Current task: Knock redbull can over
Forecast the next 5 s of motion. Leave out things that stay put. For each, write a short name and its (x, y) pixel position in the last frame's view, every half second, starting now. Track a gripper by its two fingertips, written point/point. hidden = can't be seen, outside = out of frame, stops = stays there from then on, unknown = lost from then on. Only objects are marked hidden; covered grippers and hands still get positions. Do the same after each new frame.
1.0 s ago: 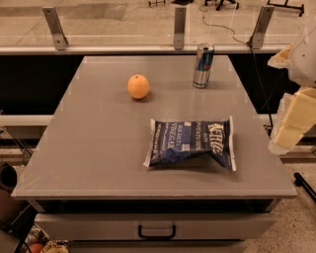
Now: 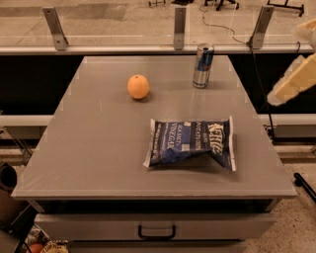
robot gripper: (272, 100)/(294, 31) (261, 83)/(289, 24) (251, 65)/(284, 18) (234, 65)/(266, 26) (222, 67)/(253, 34) (215, 67)/(247, 38) (211, 66)/(241, 38) (206, 65)/(235, 38) (201, 67)/(232, 41) (196, 71)/(226, 46) (194, 71)/(220, 50)

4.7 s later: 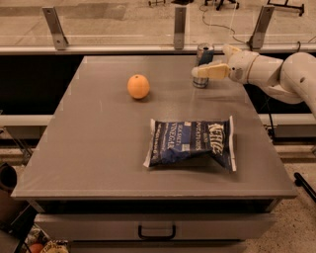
blue and silver Red Bull can: (203, 66) (203, 65) (202, 65) (203, 63) (206, 59) (210, 55) (212, 56) (213, 59) (214, 63) (210, 71) (205, 77)
robot gripper: (194, 72)/(225, 47) (193, 70)/(218, 52) (193, 68)/(211, 56) (194, 65)/(208, 57) (197, 61)/(211, 52) (200, 58)/(215, 47) (203, 60)/(215, 48) (205, 65)/(215, 51) (206, 70)/(214, 53) (202, 78)/(208, 62) (197, 85)/(202, 69)

